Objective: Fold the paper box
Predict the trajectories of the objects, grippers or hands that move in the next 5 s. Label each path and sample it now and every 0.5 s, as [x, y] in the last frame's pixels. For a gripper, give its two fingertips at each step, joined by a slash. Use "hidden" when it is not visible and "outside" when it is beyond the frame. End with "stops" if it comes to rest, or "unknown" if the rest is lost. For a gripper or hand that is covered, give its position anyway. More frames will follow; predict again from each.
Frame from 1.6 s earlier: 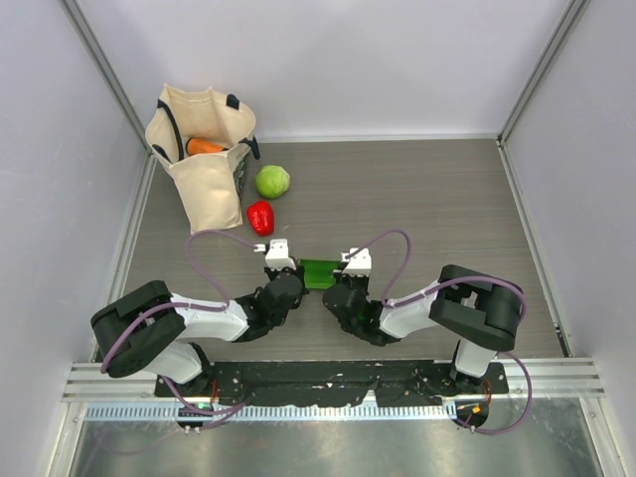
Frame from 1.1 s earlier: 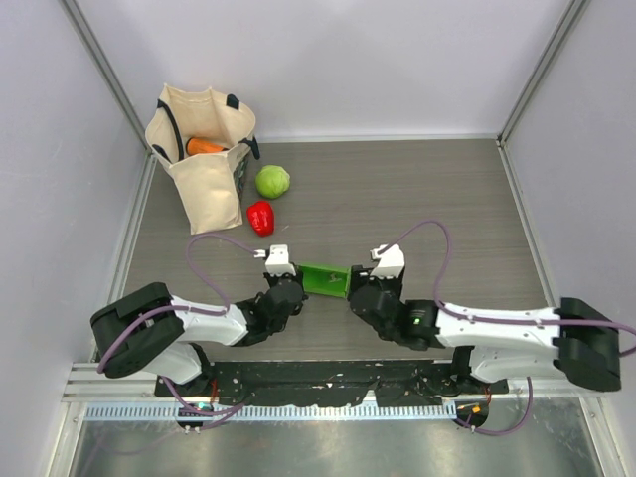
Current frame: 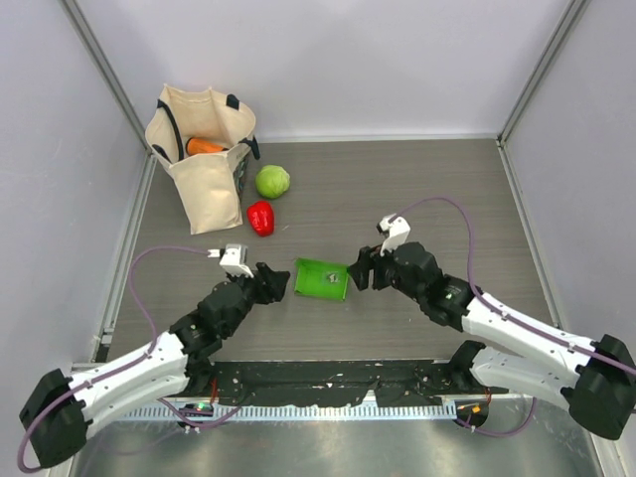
green paper box: [322, 279] [322, 279] [321, 279] [318, 274] [315, 263] [319, 265] [321, 268] [324, 271] [328, 272] stops
robot's left gripper: [269, 271]/[288, 271] [283, 272]/[304, 277] [291, 262]/[303, 266] [299, 258]/[299, 259] [297, 251]/[297, 251] [303, 255]/[304, 255] [305, 260]/[306, 260] [309, 267]/[309, 267] [308, 278]/[308, 278] stops
robot's right gripper: [349, 268]/[370, 260] [343, 288]/[360, 278] [342, 271]/[350, 267] [344, 267]/[344, 267] [341, 248]/[342, 248] [347, 256]/[348, 256] [348, 259]/[348, 259] [351, 266]/[352, 266] [346, 277]/[363, 276] [352, 302]/[379, 298] [342, 268]/[366, 283]

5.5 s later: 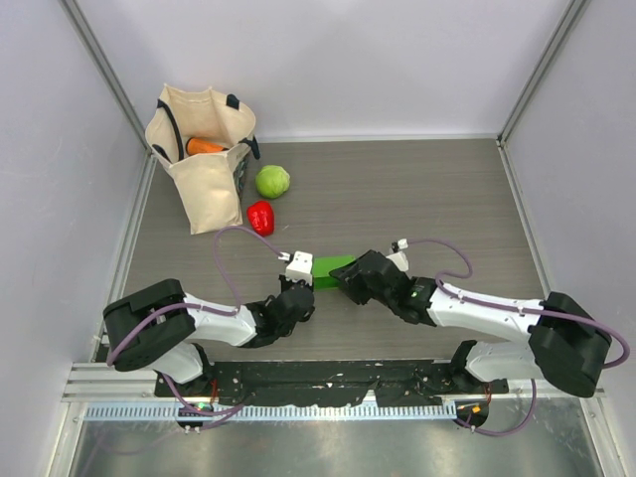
robot's left gripper: [310, 281]/[310, 281] [310, 282]/[310, 282] [311, 282]/[311, 282] [302, 298]/[316, 303] [295, 276]/[306, 278] [316, 265]/[319, 265] [321, 270]/[323, 270] [321, 271]/[322, 271] [320, 272]/[321, 272] [311, 270]/[319, 270] [291, 274]/[303, 269]
robot's right gripper: [331, 274]/[338, 284] [334, 275]/[336, 282] [330, 269]/[331, 273] [329, 269]/[329, 270] [330, 270]/[331, 273] [332, 273]/[334, 277] [337, 282]/[341, 287] [347, 250]/[355, 253] [340, 269]/[341, 270] stops

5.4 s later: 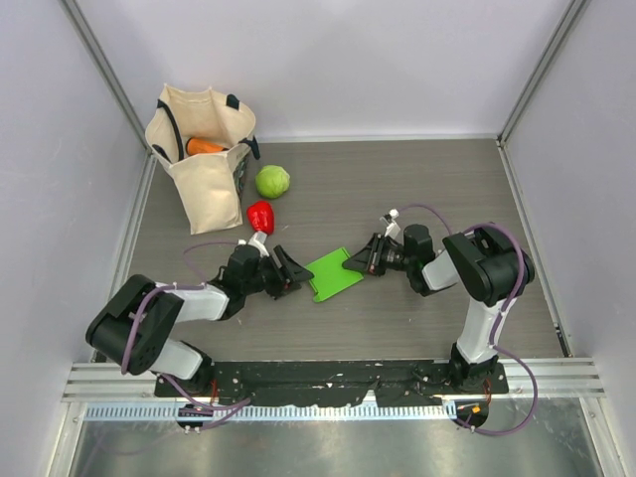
green paper box: [334, 274] [338, 271] [342, 268] [343, 268] [345, 268] [342, 264] [340, 259] [341, 258] [339, 260] [334, 266] [327, 280]
robot's left gripper: [300, 284]/[312, 274] [308, 285]/[319, 273] [314, 278]/[322, 271] [315, 275]/[321, 272] [316, 274]/[321, 271] [312, 276]/[321, 271] [306, 276]/[322, 267] [315, 270]/[328, 261] [325, 266]/[330, 260] [319, 273]/[322, 266] [309, 287]/[312, 279]
robot's right gripper: [344, 264]/[346, 265] [353, 259]/[354, 260] [355, 259]/[355, 260] [360, 253]/[363, 255] [362, 256]/[372, 258] [364, 258]/[367, 258] [365, 257]/[366, 258] [366, 257]/[367, 257] [365, 257]/[368, 258] [338, 257]/[357, 250] [319, 302]/[332, 281]

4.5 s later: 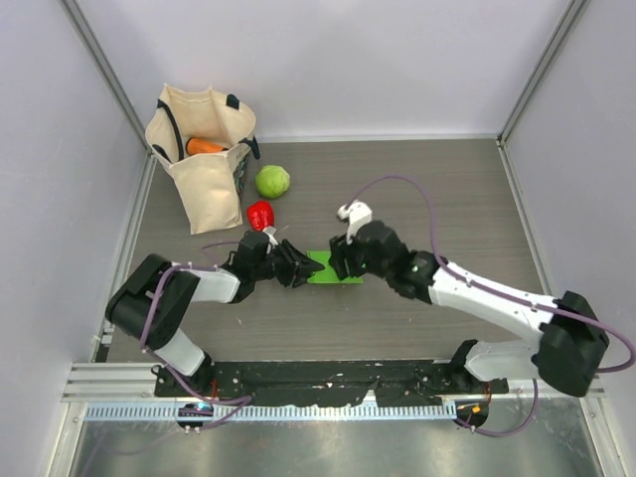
green paper box: [334, 267] [326, 281] [323, 287] [323, 293] [324, 299] [328, 294] [328, 303] stops
robot's left gripper: [318, 274]/[322, 267] [309, 288]/[311, 280] [305, 295]/[308, 286] [304, 296]/[306, 287] [284, 295]/[295, 276] [265, 281]/[278, 278] [289, 274]/[302, 277] [299, 274]/[307, 278] [296, 280]/[304, 283] [298, 278]/[306, 281] [301, 276]/[307, 278]
robot's right gripper: [332, 261]/[350, 251] [320, 302]/[332, 281] [318, 301]/[328, 281] [325, 295]/[333, 282] [327, 303]/[332, 294] [333, 302]/[339, 294] [331, 313]/[335, 305] stops

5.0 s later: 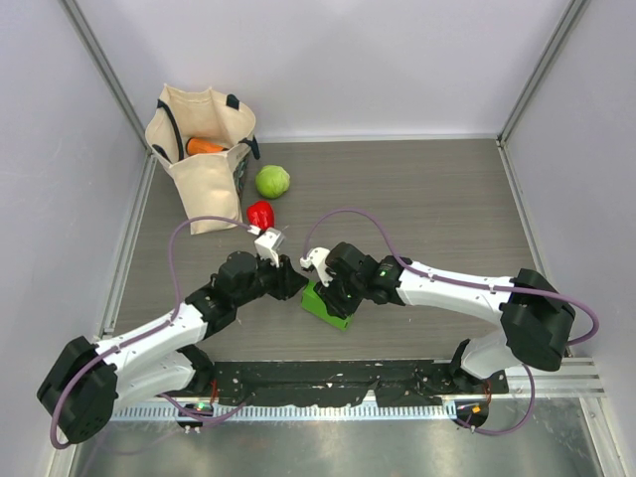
green paper box: [327, 304] [327, 304] [325, 302] [323, 300] [322, 297] [325, 290] [326, 288] [325, 292] stops
robot's left gripper: [301, 276]/[307, 279] [307, 280]/[307, 281] [303, 277]/[306, 278] [306, 277]/[306, 277] [300, 277]/[300, 277] [295, 281]/[295, 281] [284, 272]/[303, 277] [297, 267]/[306, 271] [299, 269]/[306, 272] stops
robot's right gripper: [330, 313]/[335, 305] [330, 312]/[335, 305] [328, 311]/[333, 304] [327, 309]/[332, 302] [325, 304]/[330, 296] [327, 296]/[333, 289] [327, 295]/[333, 287] [326, 299]/[332, 291] stops

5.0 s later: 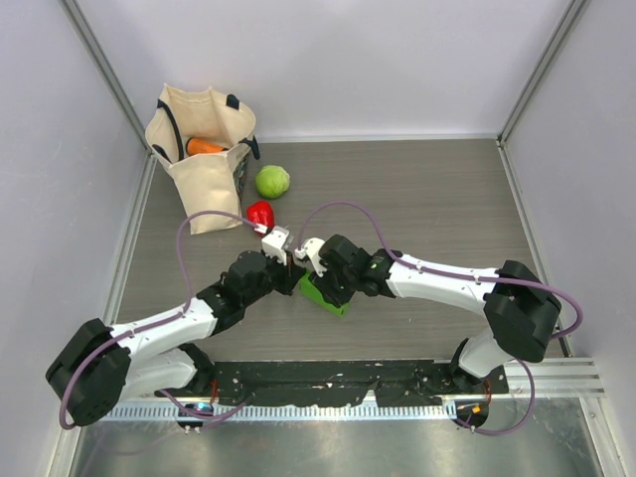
robot's right gripper: [326, 300]/[332, 292] [326, 298]/[331, 290] [324, 296]/[330, 288] [320, 291]/[334, 277] [329, 282]/[349, 274] [350, 291]/[361, 290] [349, 293]/[356, 291] [350, 292]/[350, 292] [347, 292]/[347, 292] [348, 281]/[348, 281] [353, 280]/[363, 280]

